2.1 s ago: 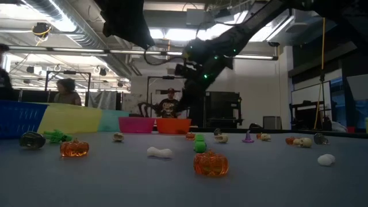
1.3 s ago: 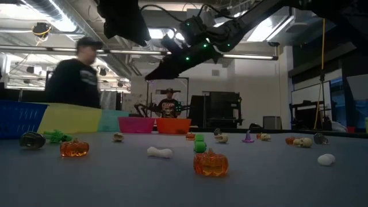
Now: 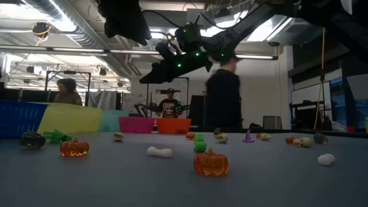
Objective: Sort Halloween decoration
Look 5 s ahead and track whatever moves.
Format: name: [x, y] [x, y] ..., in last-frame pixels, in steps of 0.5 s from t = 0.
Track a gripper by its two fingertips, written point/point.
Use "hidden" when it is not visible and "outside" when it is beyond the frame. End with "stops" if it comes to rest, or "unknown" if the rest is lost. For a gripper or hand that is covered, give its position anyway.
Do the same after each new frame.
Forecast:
green plastic toy: [57, 137] [57, 137] [57, 137] [57, 137] [57, 137] [57, 137] [58, 137] [58, 137] [58, 137] [91, 116] [152, 80]
robot's left gripper: [148, 45]/[150, 38] [143, 43]/[145, 34] [123, 45]/[124, 34] [90, 71]/[88, 60] [74, 112]/[69, 108] [75, 125]/[62, 124] [70, 141]/[54, 143] [63, 142]/[54, 143] [56, 144]/[53, 144] [75, 130]/[73, 130] [162, 79]/[162, 79]
robot's right gripper: [141, 81]/[143, 81] [147, 75]/[150, 75] [188, 49]/[188, 50] [228, 12]/[224, 18] [249, 44]/[244, 50] [247, 79]/[244, 84] [248, 80]/[245, 84] [247, 80]/[244, 84] [247, 79]/[244, 84] [247, 79]/[244, 84] [243, 75]/[240, 80]

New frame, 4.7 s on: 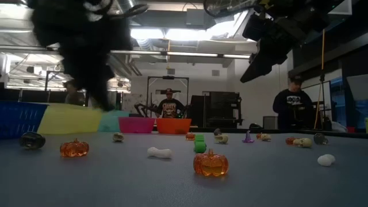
green plastic toy: [107, 107] [174, 67] [183, 68] [182, 95] [182, 110] hidden hidden hidden hidden hidden hidden
robot's left gripper: [109, 110]/[108, 110] [178, 68]/[178, 68] [185, 62]/[186, 62] [183, 102]/[184, 102] [180, 109]/[184, 110] [179, 109]/[185, 110] [186, 90]/[192, 90] [200, 72]/[204, 69] [211, 48]/[209, 37] [194, 60]/[183, 46] [173, 141]/[156, 141]

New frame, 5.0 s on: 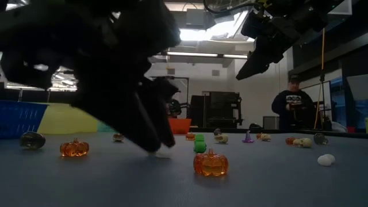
white toy bone: [159, 152] [159, 152] [159, 152] [159, 152] [159, 152] [160, 153] [160, 153] [162, 145] [172, 105] [172, 69] [132, 61]
robot's left gripper: [172, 144]/[155, 145] [162, 157]/[146, 158] [160, 152]/[148, 153] [160, 153]/[148, 153] [162, 152]/[152, 153] [157, 153]/[153, 154] [156, 153]/[154, 154] [158, 149]/[157, 149] [189, 109]/[188, 109] [173, 69]/[173, 68] [137, 59]/[137, 58]

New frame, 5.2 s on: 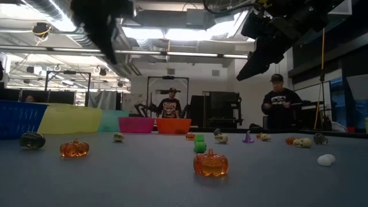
white toy bone: [116, 62] [79, 77] [71, 97] hidden hidden hidden hidden hidden hidden hidden hidden
robot's left gripper: [117, 64]/[117, 63] [81, 79]/[80, 79] [70, 97]/[70, 98] [72, 97]/[71, 99] [72, 96]/[71, 100] [88, 88]/[88, 91] [121, 67]/[125, 60] [111, 45]/[105, 28] [64, 105]/[43, 98] [54, 117]/[31, 115] [45, 130]/[19, 131]

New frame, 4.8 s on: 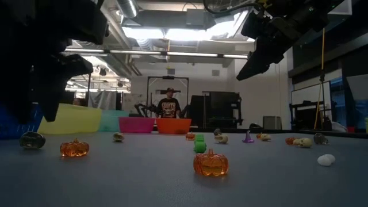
dark translucent skull: [32, 140] [32, 140] [32, 140] [33, 140] [35, 140] [35, 139] [46, 132] [98, 116] [152, 98] [149, 94] [123, 100]
robot's left gripper: [48, 123]/[24, 122] [47, 138]/[22, 139] [44, 146]/[18, 149] [43, 146]/[23, 148] [40, 146]/[26, 147] [39, 145]/[26, 146] [46, 135]/[34, 135] [103, 117]/[100, 115] [162, 97]/[163, 97] [151, 95]/[152, 96] [121, 101]/[123, 102]

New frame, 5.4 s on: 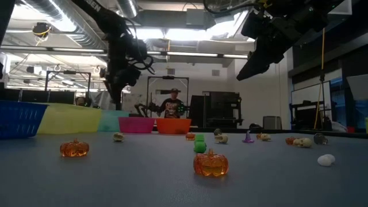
robot's right gripper: [240, 75]/[238, 80] [240, 75]/[238, 80] [240, 75]/[238, 80] [244, 71]/[240, 77] [245, 62]/[242, 68] [246, 92]/[242, 95] [246, 128]/[242, 127] [248, 138]/[244, 136] [247, 141]/[242, 138] stops

